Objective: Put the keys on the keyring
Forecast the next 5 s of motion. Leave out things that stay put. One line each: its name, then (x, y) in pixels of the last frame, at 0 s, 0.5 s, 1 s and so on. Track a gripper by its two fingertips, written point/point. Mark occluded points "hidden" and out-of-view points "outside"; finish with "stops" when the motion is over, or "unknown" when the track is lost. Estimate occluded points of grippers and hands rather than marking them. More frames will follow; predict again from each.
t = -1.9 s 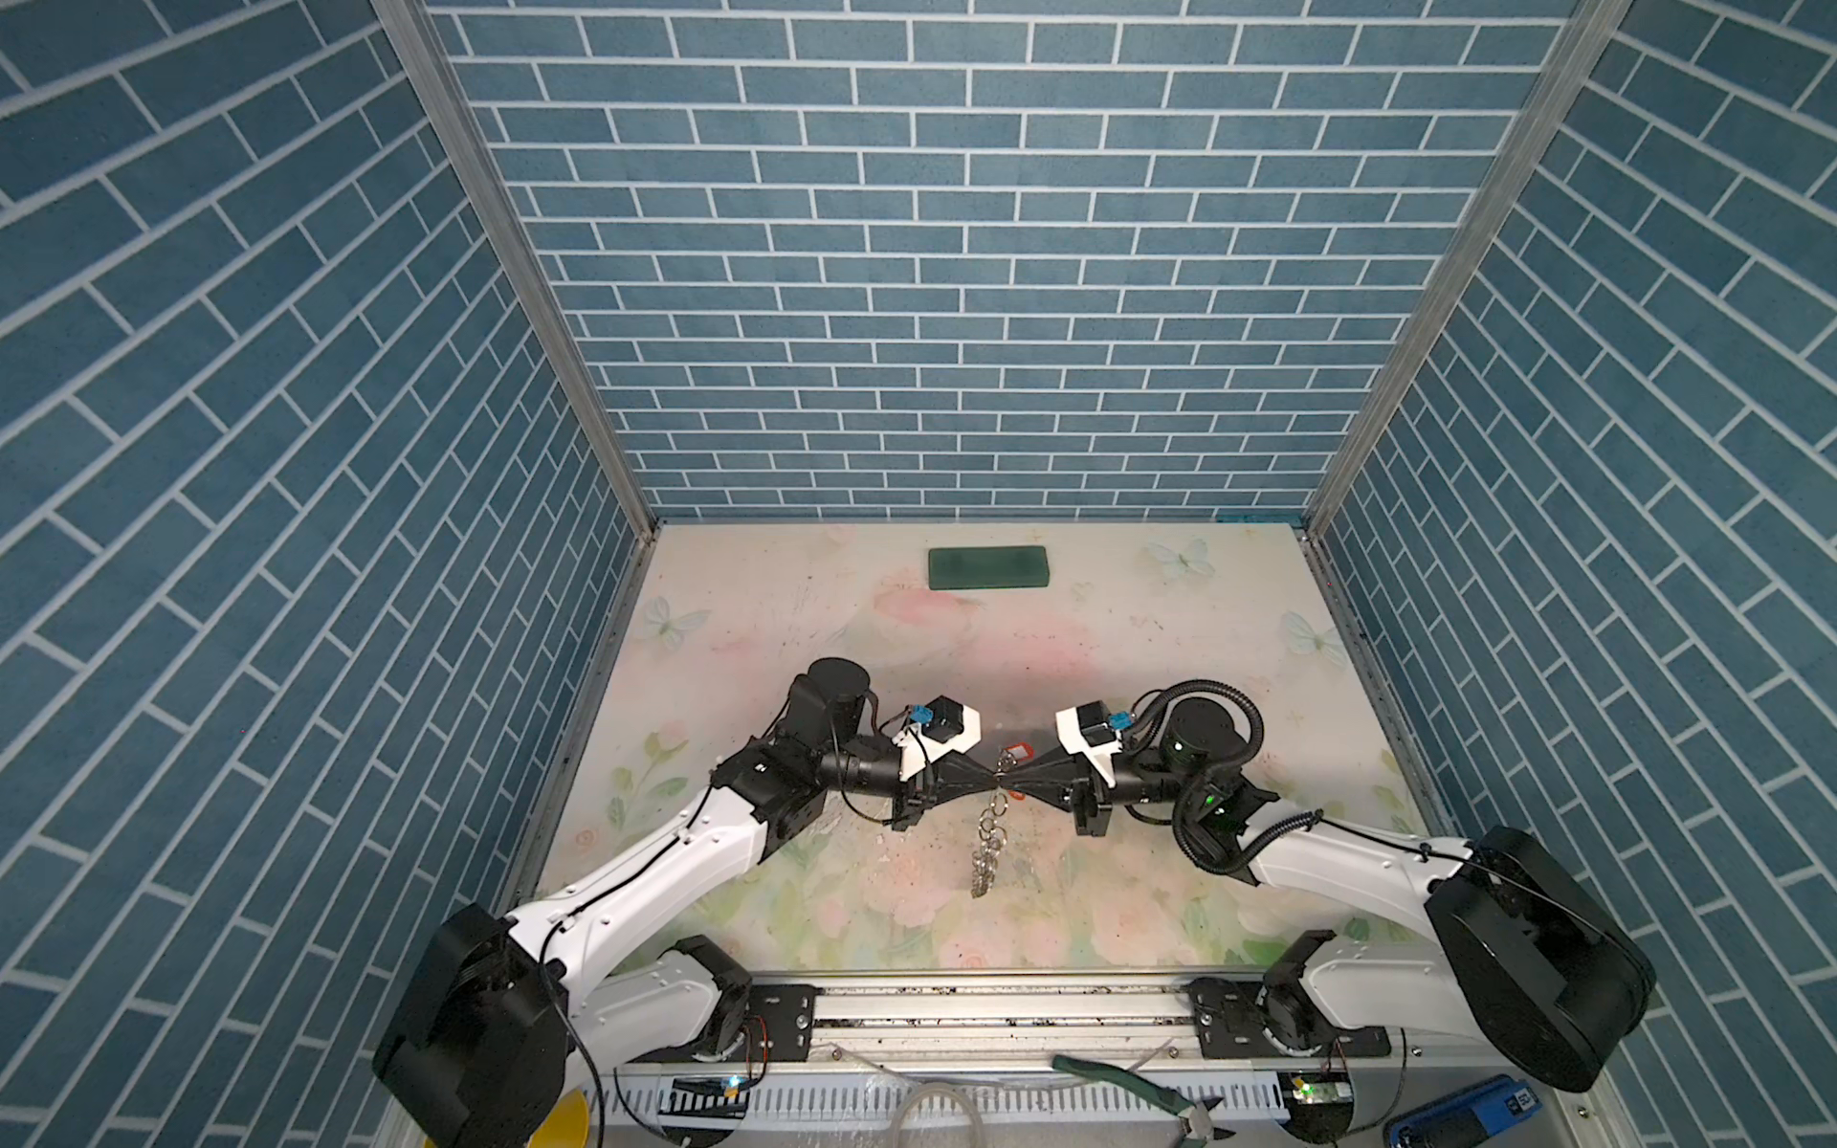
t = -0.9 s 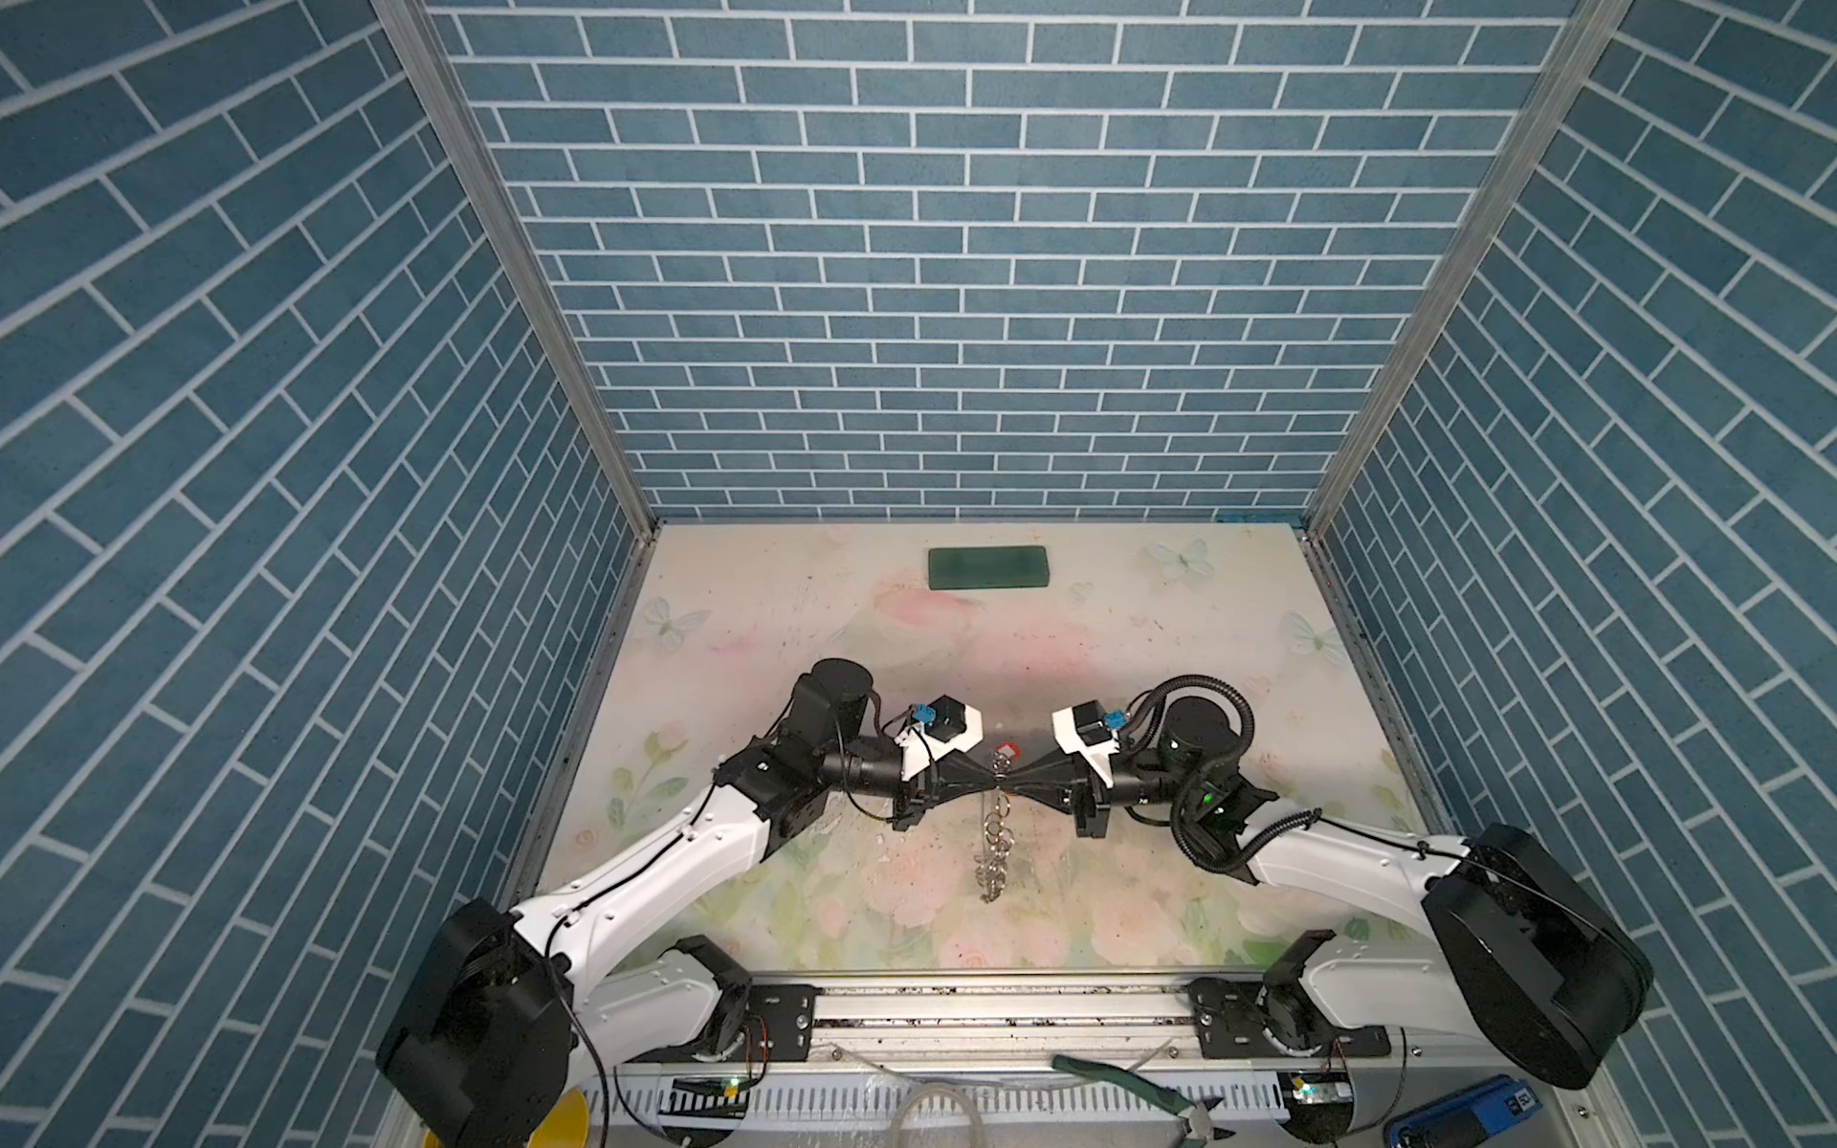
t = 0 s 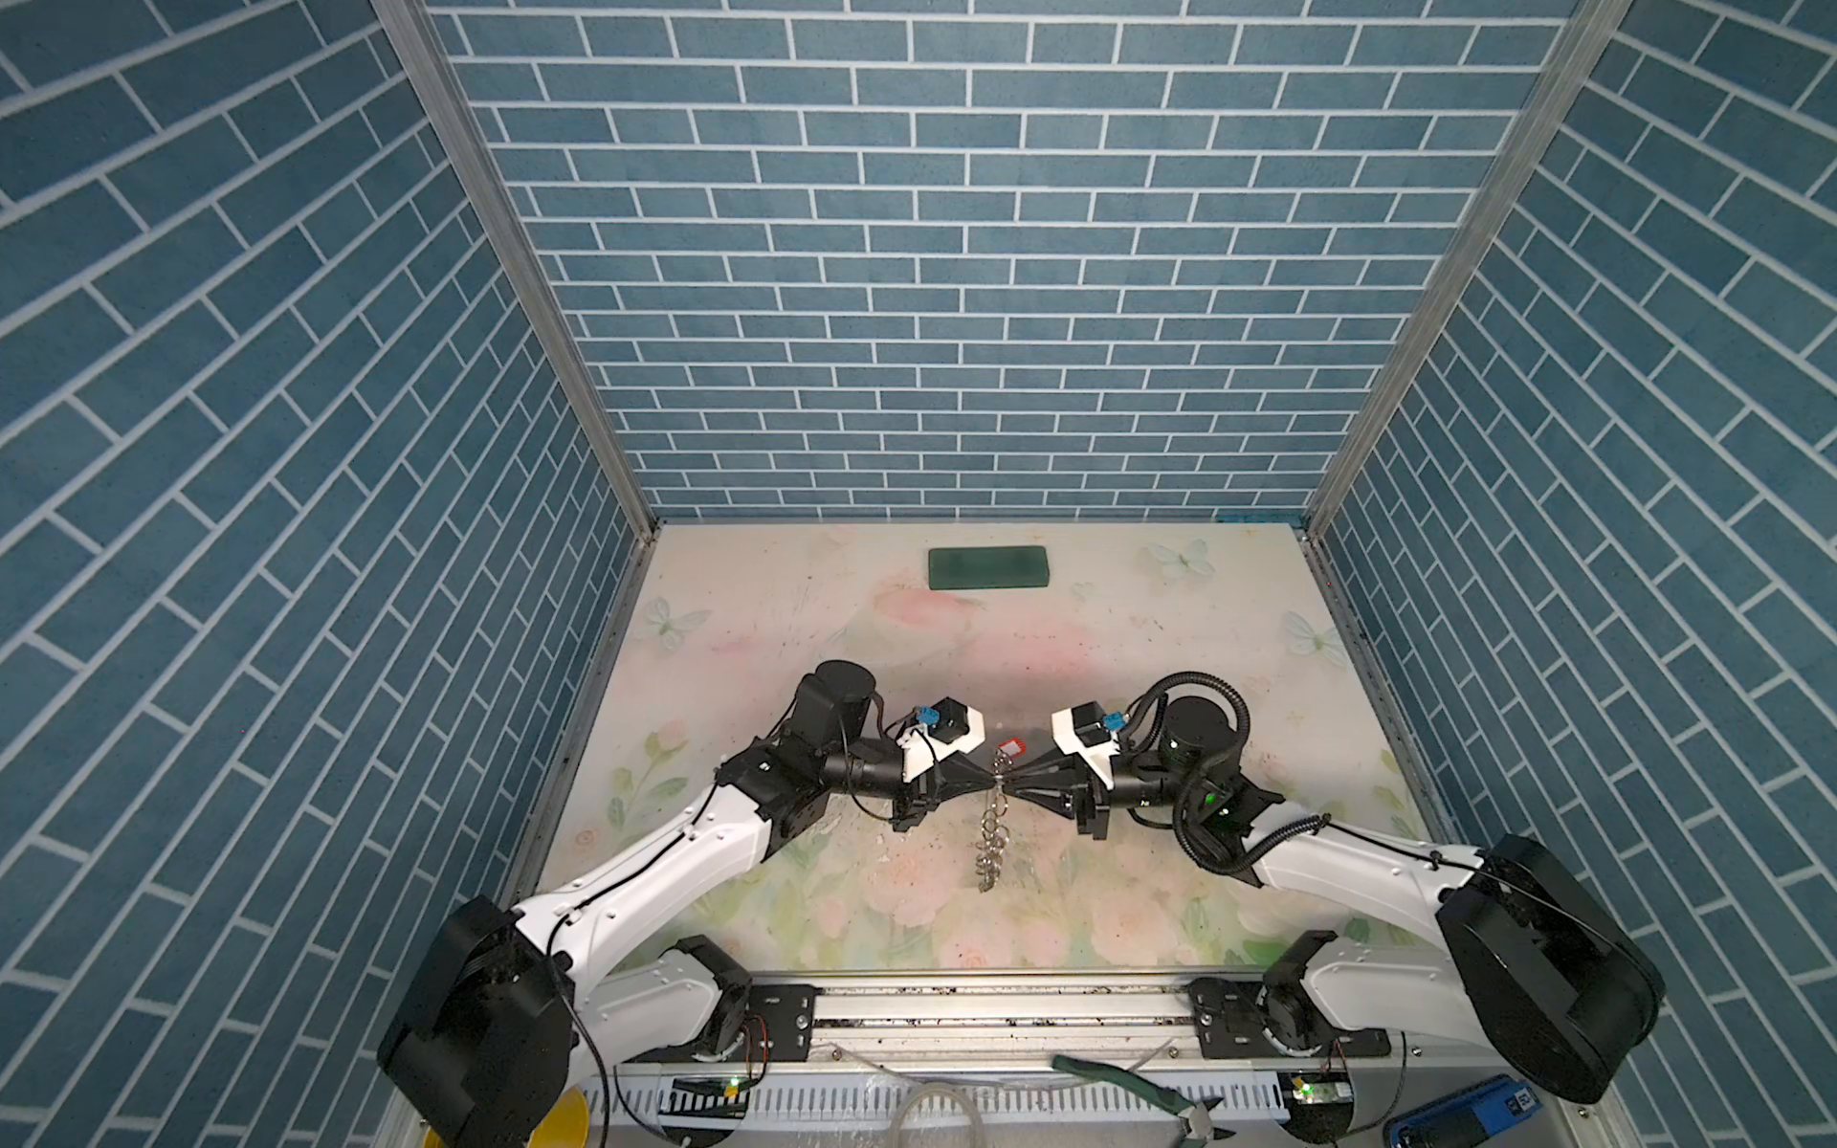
metal keyring plate with small rings: (990, 829) (982, 817) (962, 792) (947, 771) stops
key with red tag: (1010, 752) (1012, 742) (975, 719) (931, 709) (916, 707) stops
key with red tag: (1010, 781) (1008, 770) (980, 744) (941, 720) stops
robot's left gripper: (993, 780)/(993, 781) (988, 769)/(988, 770) (967, 752)/(968, 753) (935, 723)/(936, 724) stops
robot's right gripper: (1003, 787)/(1003, 780) (1028, 755)/(1031, 746) (1061, 727)/(1070, 721) (1062, 763)/(1080, 759) (1056, 775)/(1076, 772) (1060, 779)/(1078, 778) (1071, 781)/(1081, 779) (1084, 777)/(1092, 776) (1093, 773)/(1099, 772) (1097, 764)/(1103, 763) (1077, 757)/(1083, 755)

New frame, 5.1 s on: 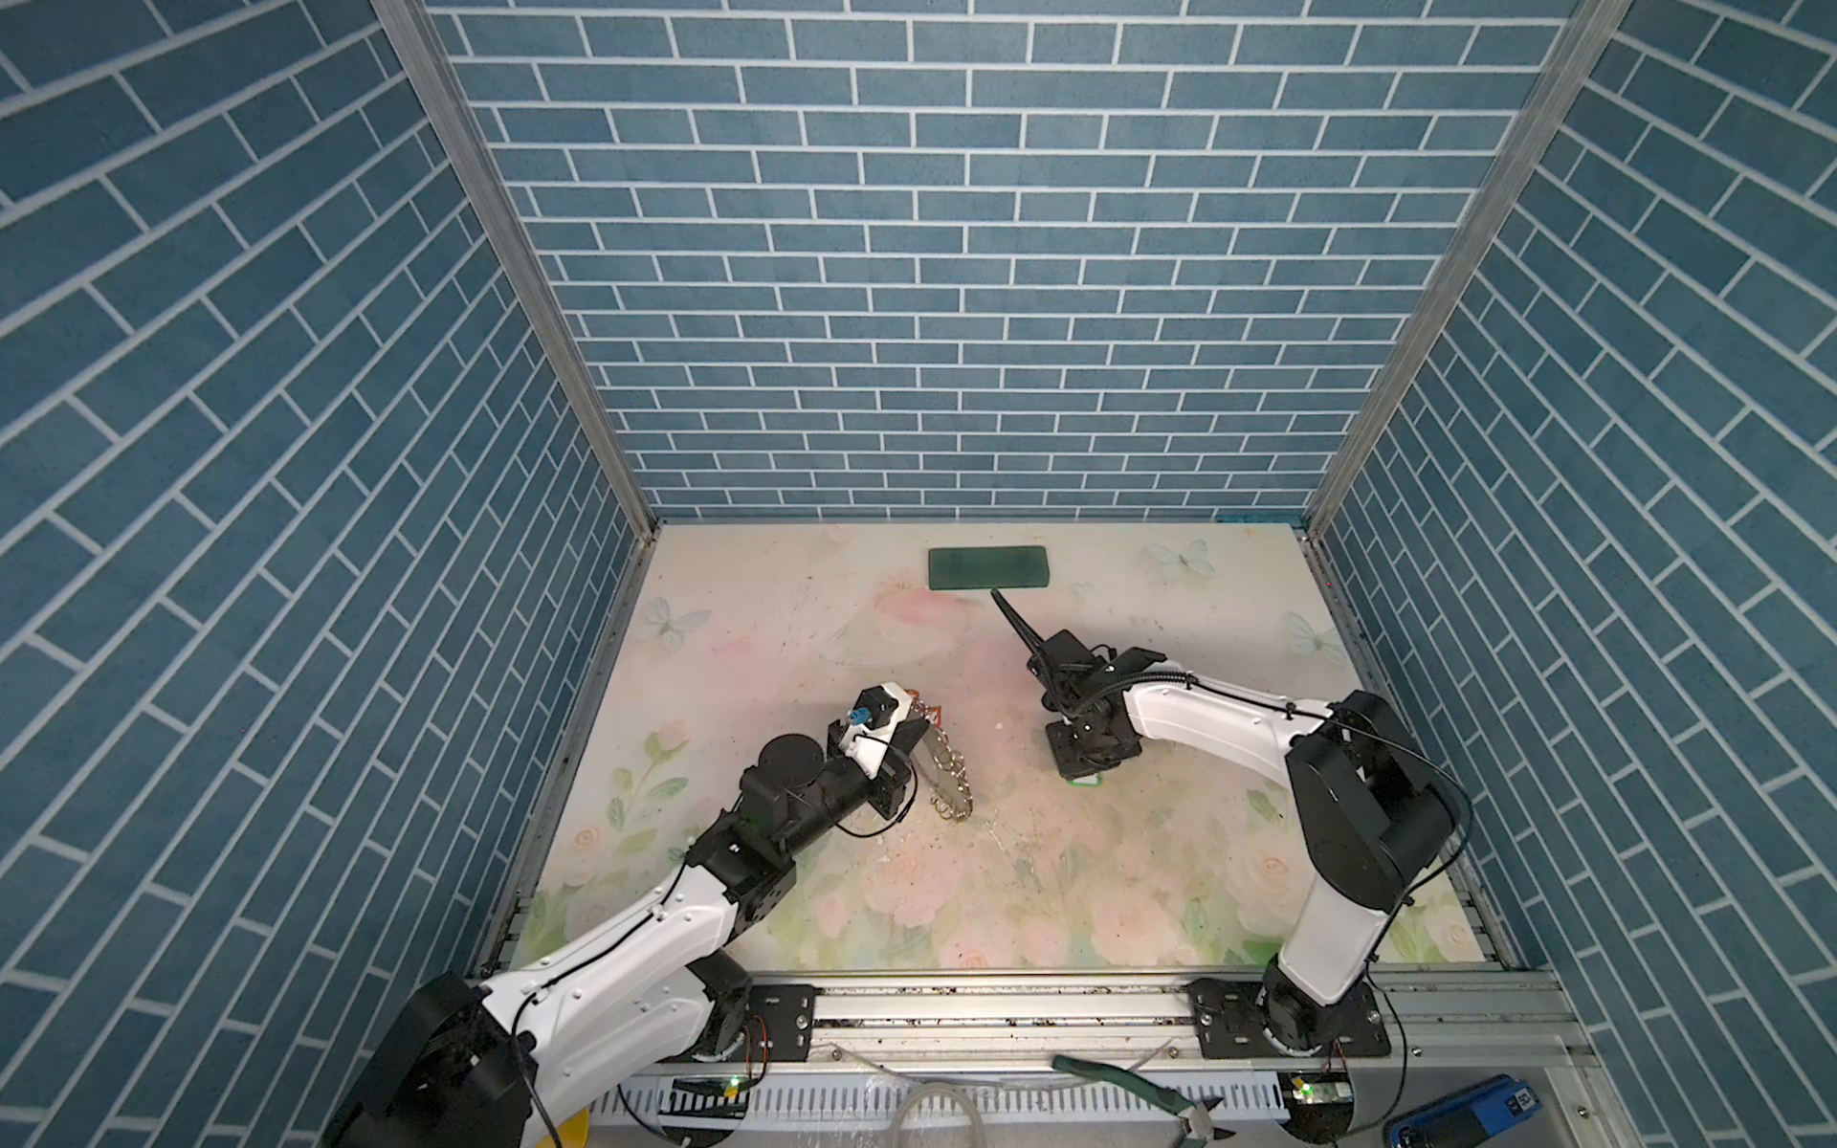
robot's right gripper: (1079, 762)/(1086, 760) (1087, 769)/(1093, 766) (1092, 771)/(1096, 770) (1098, 771)/(1101, 770) (1100, 767)/(1100, 767) (1088, 769)/(1088, 769) (1093, 794)/(1094, 794) (1098, 789)/(1114, 785) (1100, 799)/(1118, 795) (1094, 802)/(1110, 798) (1097, 805)/(1105, 803)

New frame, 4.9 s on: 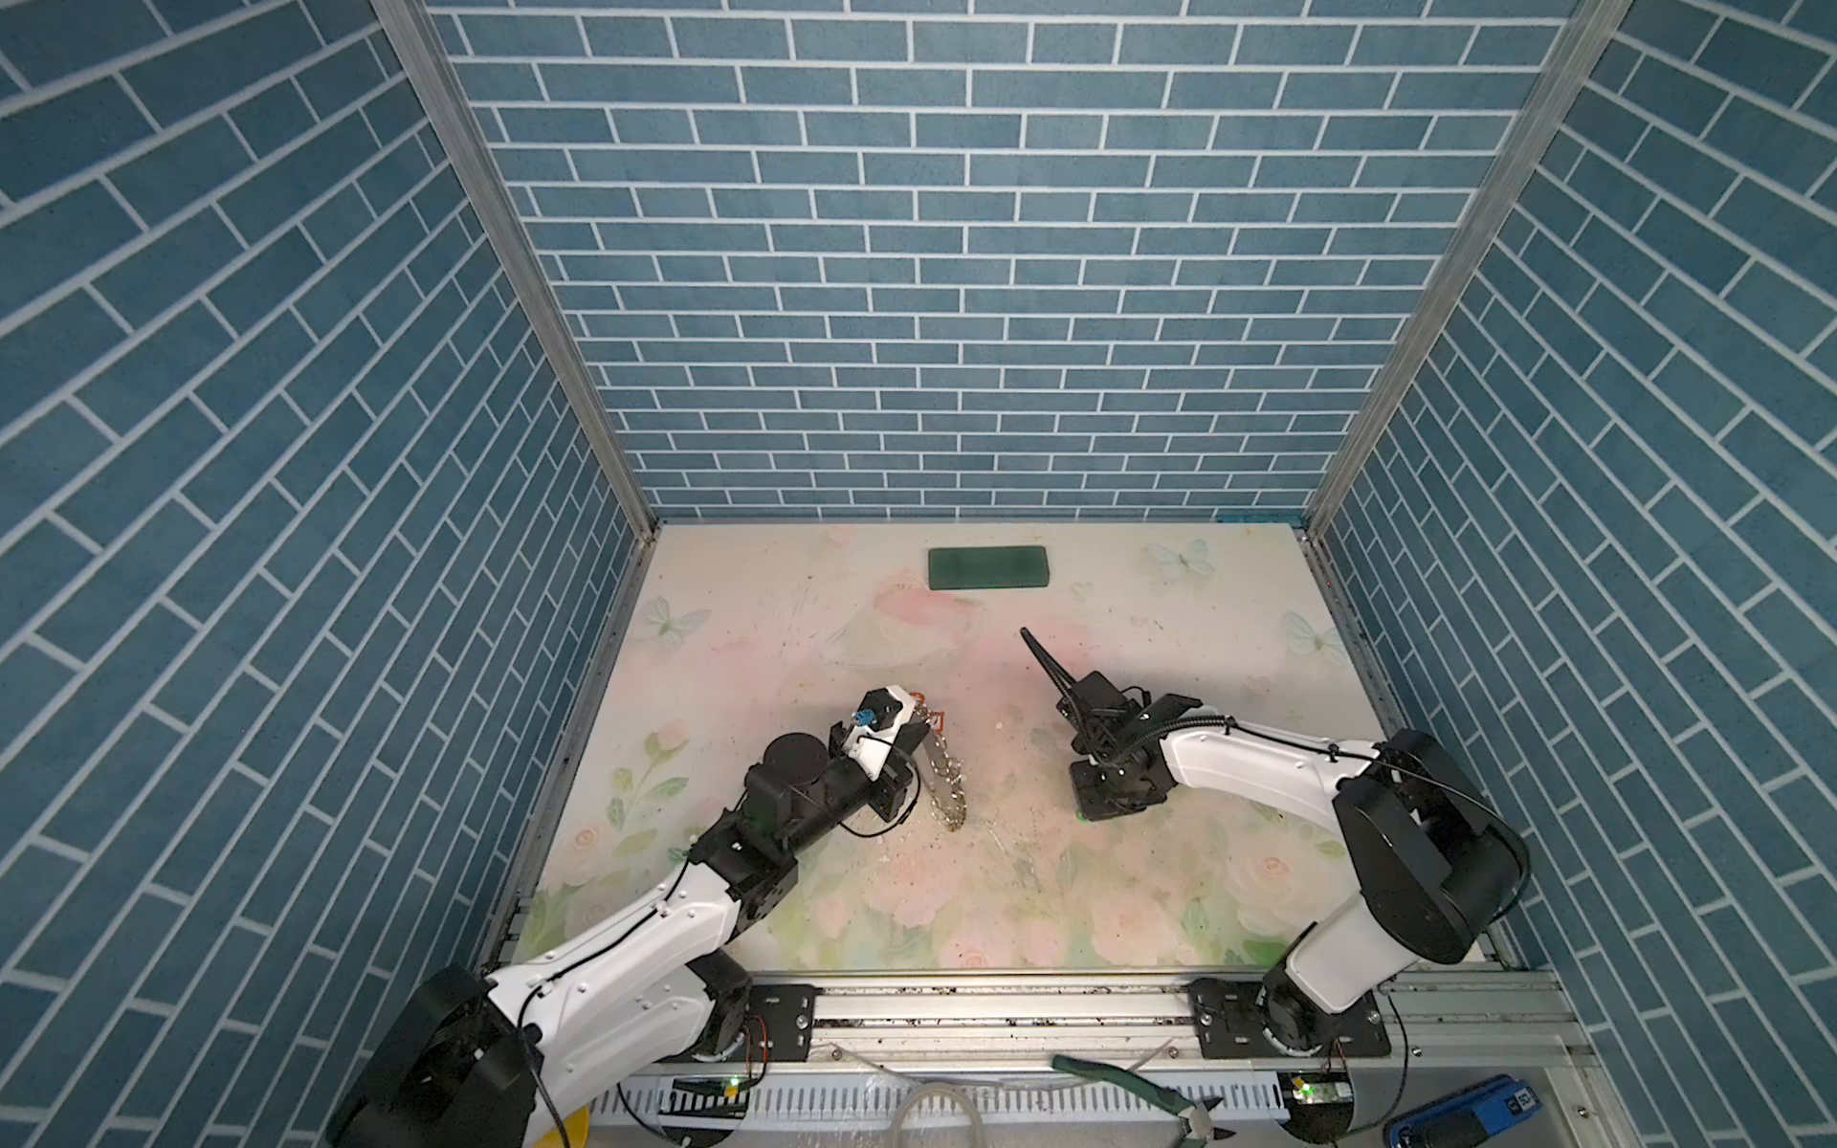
robot's right gripper: (1095, 804)/(1105, 802) (1109, 804)/(1114, 802) (1108, 797)/(1124, 794) (1109, 789)/(1126, 787) (1119, 792)/(1132, 791) (1134, 791)/(1140, 790) (1135, 790)/(1142, 789) (1133, 788)/(1139, 787) (1136, 792)/(1143, 792) (1149, 796)/(1152, 796) (1153, 798)/(1156, 798)

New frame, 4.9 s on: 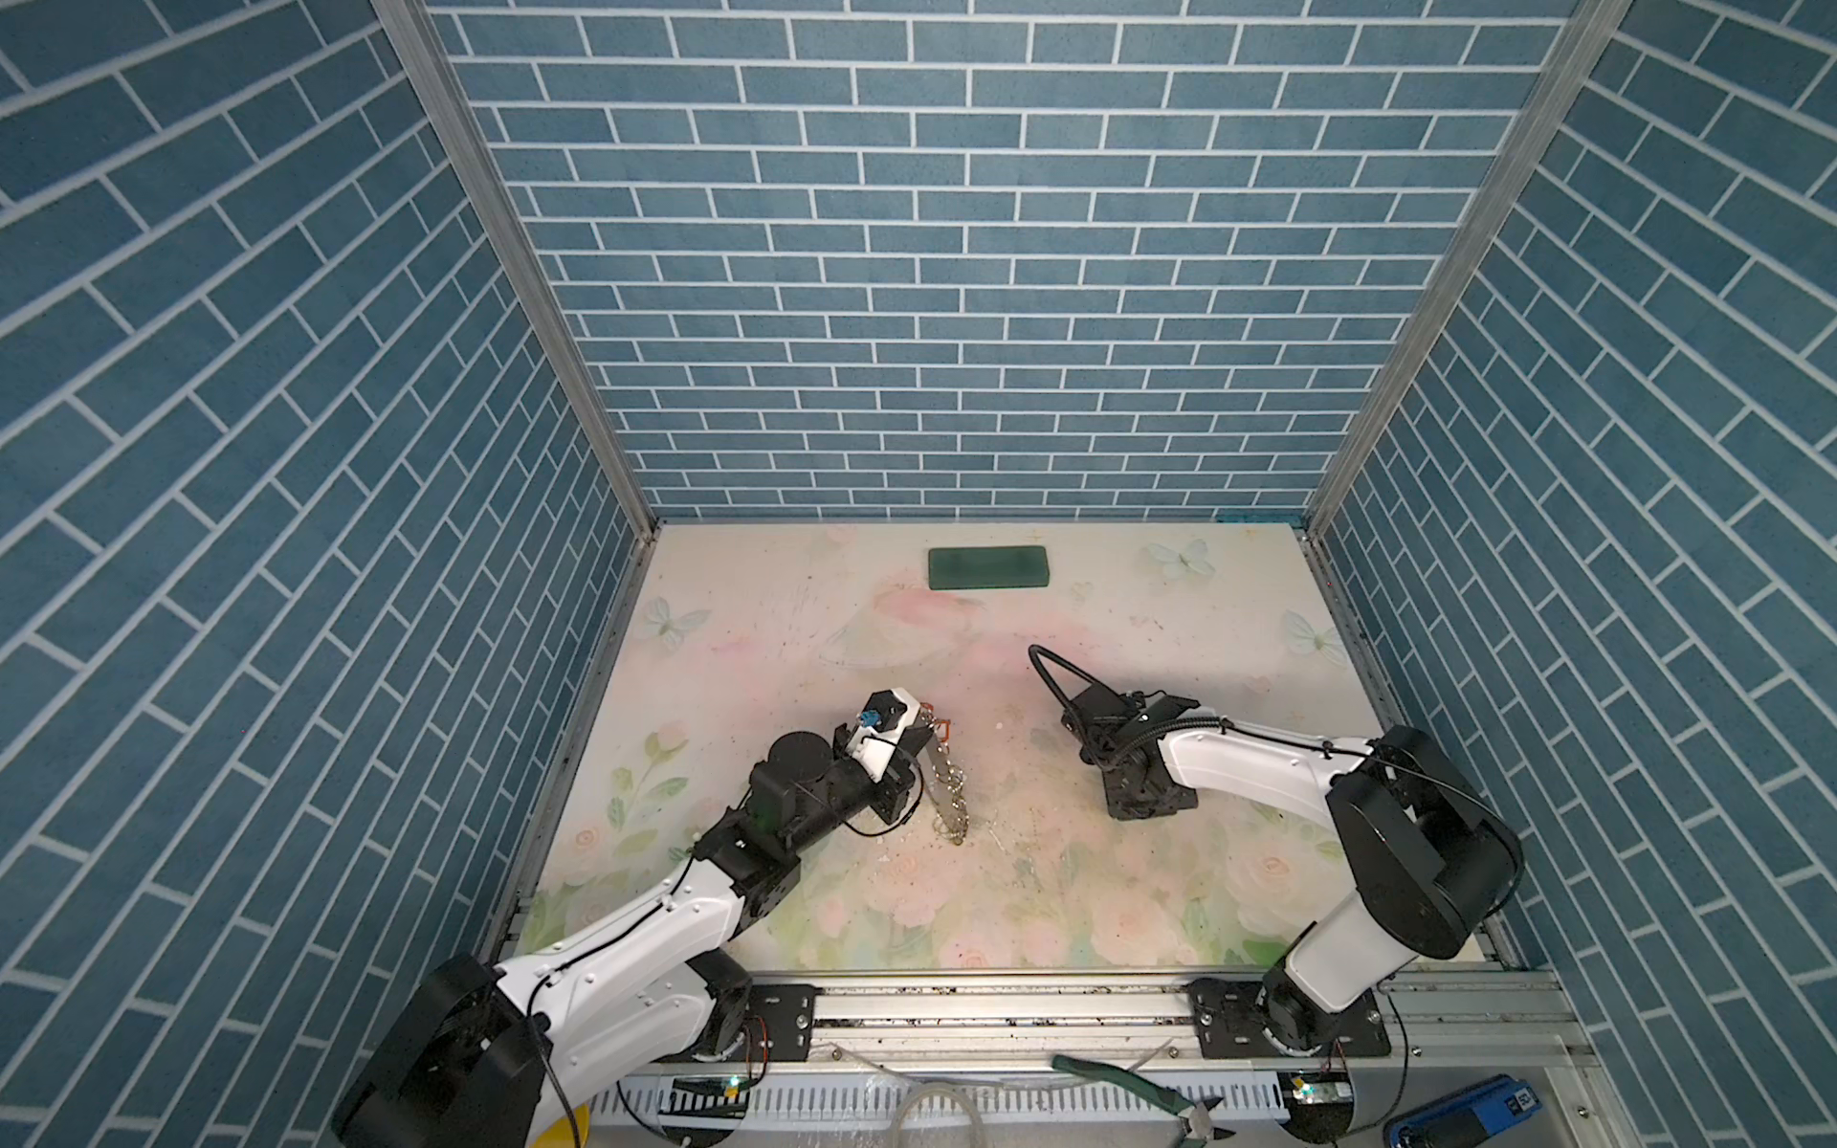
key with green tag: hidden hidden hidden hidden (1059, 749) (1055, 782) (1051, 814) (1050, 825) stops
robot's right gripper: (1151, 798)/(1157, 798) (1155, 787)/(1155, 787) (1116, 759)/(1116, 759) (1072, 761)/(1072, 761) (1056, 728)/(1056, 727) (1039, 747)/(1039, 747) (1060, 809)/(1060, 809) stops

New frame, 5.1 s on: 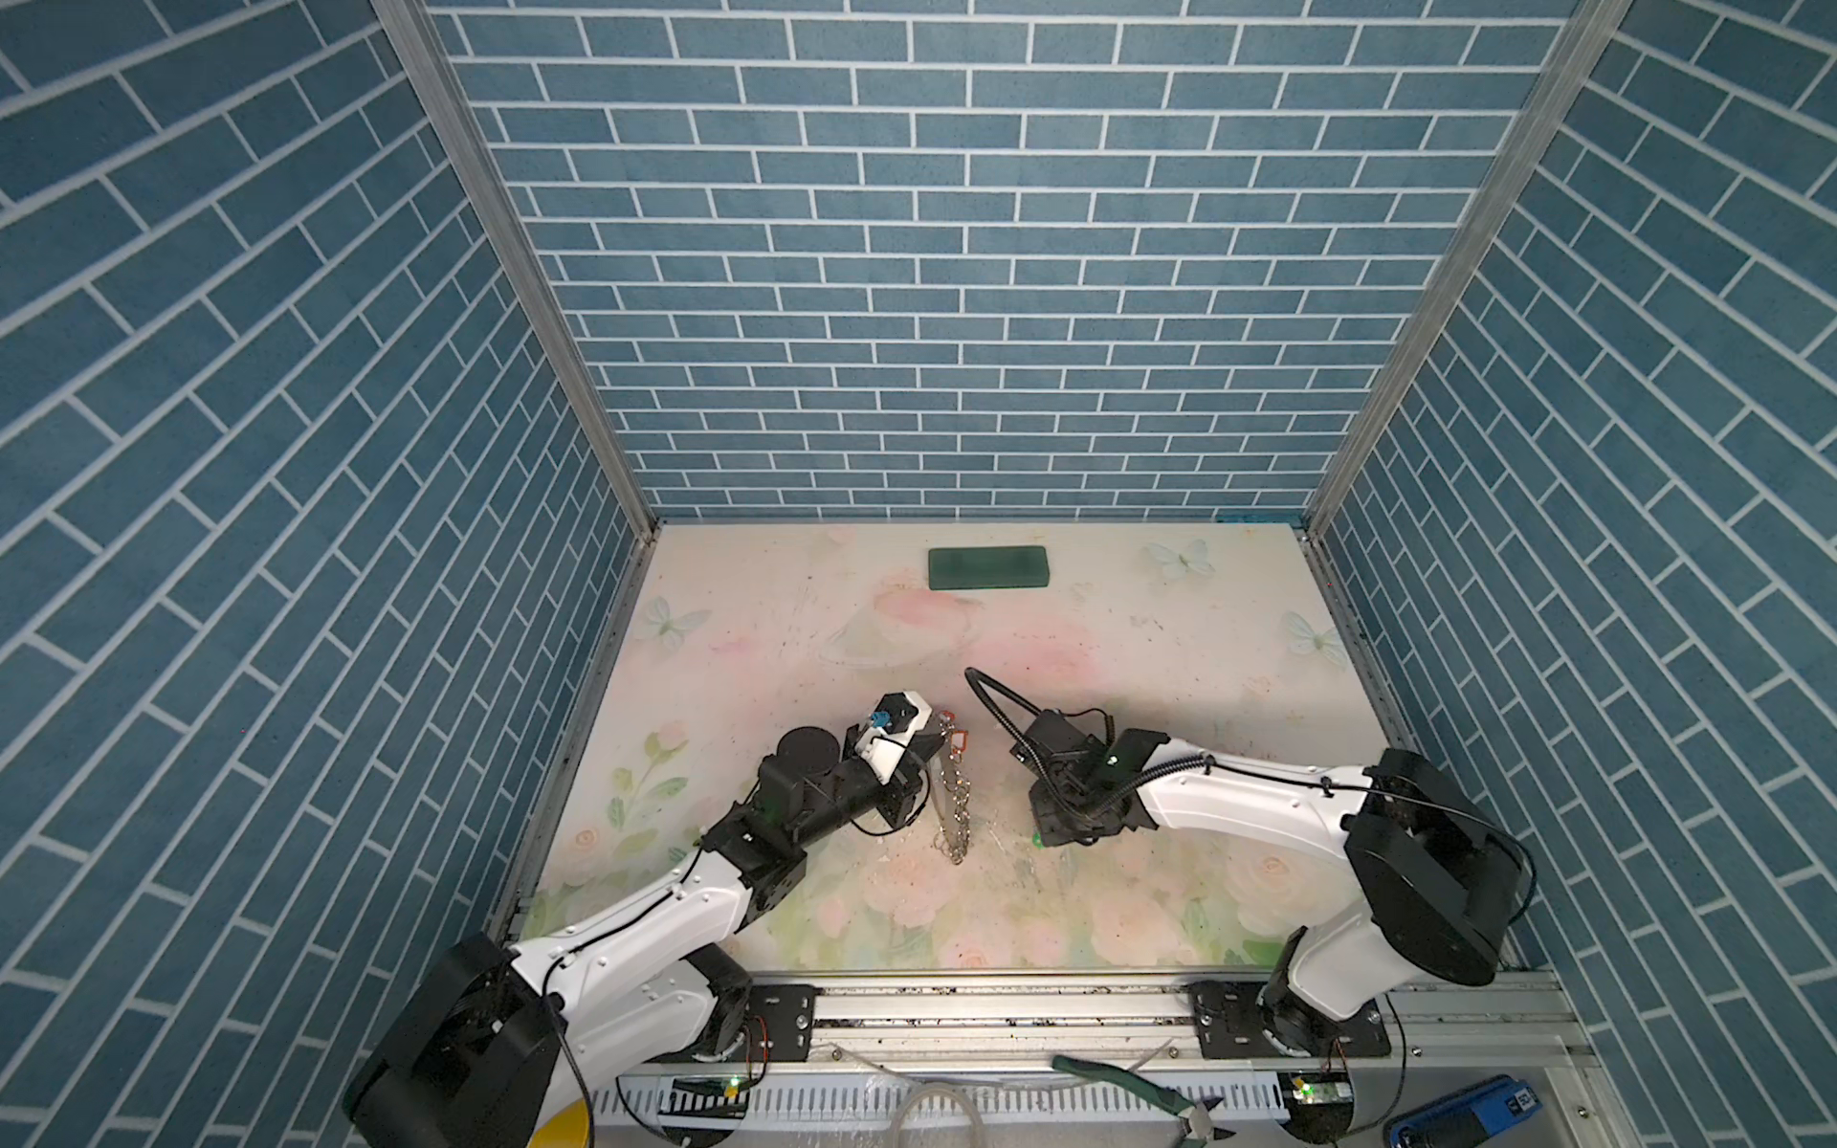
metal keyring plate with small rings: (947, 795) (950, 795) (950, 795) (950, 795) (956, 812) (973, 835) (983, 854) stops
key with red tag: (947, 720) (947, 720) (947, 720) (947, 720) (968, 738) (1003, 763) (1017, 784) stops
key with red tag: (959, 740) (956, 740) (958, 740) (959, 740) (974, 758) (1001, 785) (1018, 808) stops
key with green tag: (1048, 835) hidden hidden (1053, 792) hidden hidden hidden (1025, 827) stops
robot's left gripper: (943, 739)/(944, 740) (943, 739)/(944, 740) (943, 739)/(944, 740) (943, 739)/(944, 740) (953, 746)/(954, 747) (992, 786)/(993, 787) (1002, 804)/(1002, 805) stops
robot's right gripper: (1052, 820)/(1066, 816) (1058, 827)/(1067, 825) (1066, 824)/(1066, 824) (1064, 776)/(1064, 776) (1063, 756)/(1063, 756) (1031, 766)/(1031, 766) (1023, 787)/(1023, 787) (1020, 807)/(1020, 806) stops

